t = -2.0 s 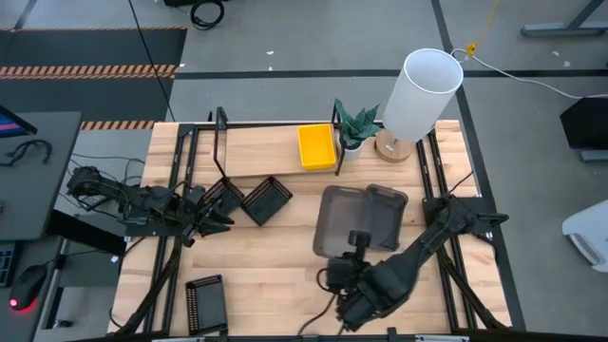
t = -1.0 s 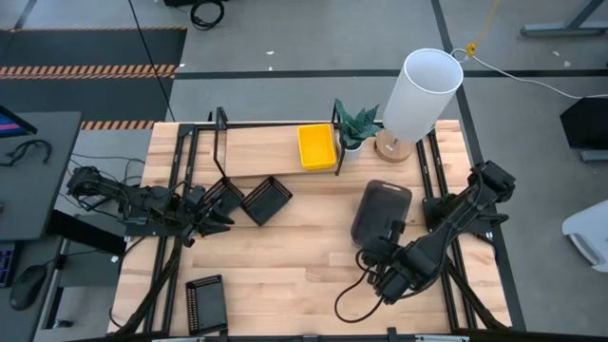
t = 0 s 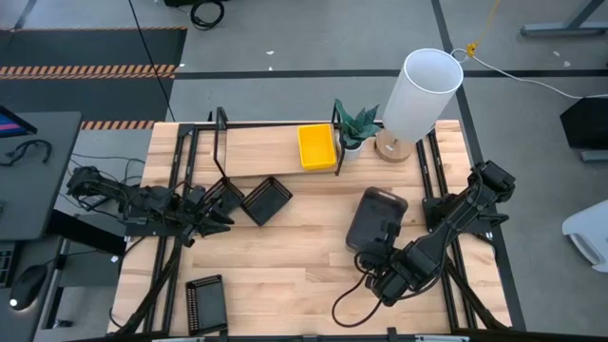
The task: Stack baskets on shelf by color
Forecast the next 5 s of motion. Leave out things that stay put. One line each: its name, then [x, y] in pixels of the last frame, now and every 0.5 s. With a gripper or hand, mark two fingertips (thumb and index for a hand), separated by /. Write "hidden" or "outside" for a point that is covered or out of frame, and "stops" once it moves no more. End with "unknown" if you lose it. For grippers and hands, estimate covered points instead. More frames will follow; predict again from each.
gray plastic basket: [377, 220] [376, 222] [376, 222] [375, 223] [375, 223] [374, 223] [374, 223] [375, 223] [367, 223] [333, 220] [291, 191]
gray plastic basket: [377, 221] [376, 223] [376, 223] [375, 224] [375, 224] [374, 224] [374, 224] [375, 224] [366, 225] [332, 222] [291, 193]
robot's right gripper: [365, 252]/[366, 248] [368, 247]/[370, 240] [358, 255]/[361, 247] [350, 258]/[353, 248] [354, 259]/[357, 249] [358, 251]/[363, 242] [353, 256]/[357, 246] [355, 258]/[357, 253] [353, 254]/[353, 254] [327, 263]/[328, 262] [288, 233]/[288, 232]

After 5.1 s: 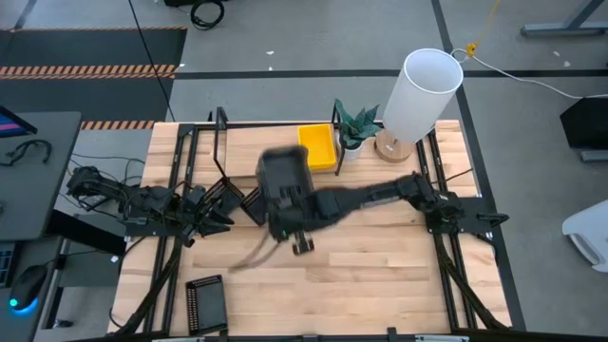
gray plastic basket: [285, 180] [278, 134] [276, 135] [282, 134] [287, 134] [281, 140] stops
gray plastic basket: [285, 181] [278, 137] [276, 138] [282, 137] [286, 137] [281, 142] [279, 143] [282, 144] stops
robot's right gripper: [285, 220]/[285, 220] [276, 172]/[276, 171] [274, 166]/[274, 165] [278, 157]/[279, 157] [279, 164]/[279, 163] [280, 167]/[281, 162] [279, 169]/[280, 163] [279, 169]/[281, 164] [279, 169]/[281, 164] [277, 174]/[280, 164] [294, 206]/[294, 194]

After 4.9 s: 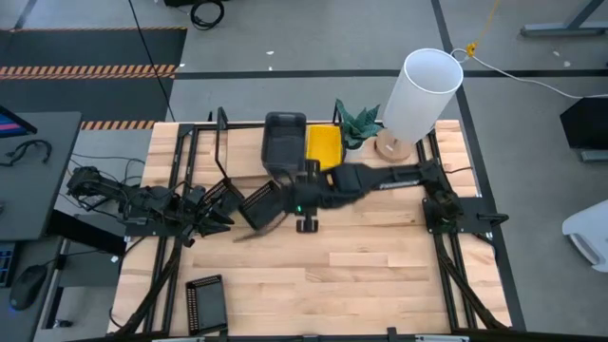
black mesh basket: [219, 202] [219, 202] [219, 202] [219, 202] [219, 202] [220, 202] [221, 202] [222, 201] [228, 197] [238, 193] [261, 197]
robot's left gripper: [232, 221]/[227, 227] [231, 221]/[227, 227] [230, 218]/[225, 224] [235, 205]/[233, 209] [231, 208]/[233, 213] [219, 210]/[223, 216] [219, 213]/[224, 220] [220, 215]/[225, 221] [220, 215]/[220, 216] [244, 210]/[245, 210] [263, 215]/[263, 215]
robot's right gripper: [294, 200]/[294, 188] [300, 209]/[300, 196] [316, 207]/[317, 195] [342, 208]/[342, 195] [353, 208]/[353, 195] [356, 220]/[355, 206] stops

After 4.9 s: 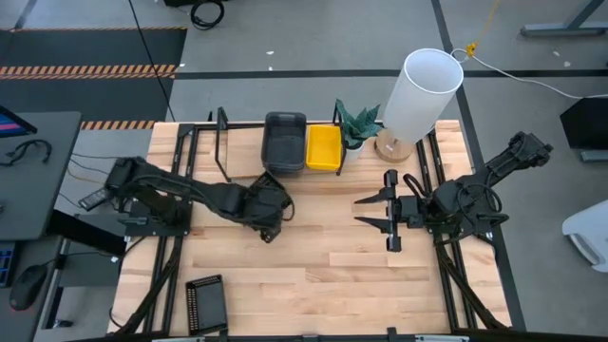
black mesh basket: [206, 305] [206, 305] [206, 305] [206, 305] [206, 305] [206, 305] [206, 304] [211, 294] [229, 261] [245, 227] [253, 209]
robot's left gripper: [264, 213]/[265, 214] [260, 219]/[261, 220] [254, 220]/[261, 229] [223, 257]/[226, 266] [204, 260]/[205, 265] [201, 275]/[203, 281] [202, 273]/[206, 286] [206, 274]/[207, 276] [226, 237]/[226, 237] [250, 189]/[250, 189] [261, 186]/[261, 186]

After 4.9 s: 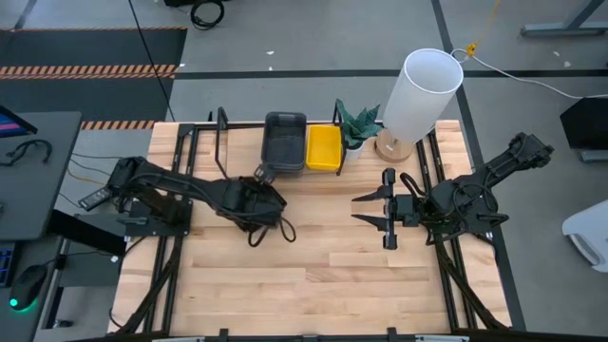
black mesh basket: [259, 206] [259, 208] [258, 217] [258, 219] [258, 219] [254, 201] [248, 178] [242, 155] stops
black mesh basket: [259, 207] [259, 209] [258, 218] [258, 220] [258, 220] [254, 202] [248, 179] [242, 156] stops
black mesh basket: [253, 206] [254, 222] [257, 222] [258, 220] [258, 219] [254, 200] [247, 177] [241, 153] stops
robot's left gripper: [260, 184]/[260, 184] [267, 201]/[266, 203] [271, 209]/[265, 219] [250, 234]/[246, 249] [249, 236]/[246, 247] [246, 230]/[246, 231] [247, 195]/[247, 196] [250, 168]/[251, 170] [254, 164]/[257, 173] [262, 165]/[264, 171] [252, 173]/[253, 176]
robot's right gripper: [351, 215]/[351, 201] [351, 215]/[351, 201] [351, 215]/[351, 201] [351, 215]/[351, 201] [350, 212]/[350, 198] [350, 212]/[350, 198] [350, 212]/[350, 198] [350, 212]/[350, 198] [350, 213]/[350, 199] [365, 205]/[365, 196] [392, 181]/[393, 175]

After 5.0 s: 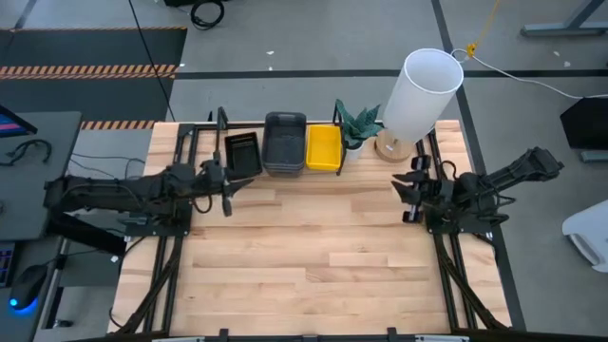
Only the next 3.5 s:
human hand: outside outside outside outside outside outside [0, 334]/[4, 315] [2, 301]/[24, 277]
robot's left gripper: [252, 173]/[253, 176] [235, 173]/[235, 173] [232, 188]/[232, 188] [228, 206]/[228, 206] stops
robot's right gripper: [392, 181]/[393, 175] [396, 172]/[397, 171] [392, 198]/[392, 198] [389, 190]/[389, 189] stops

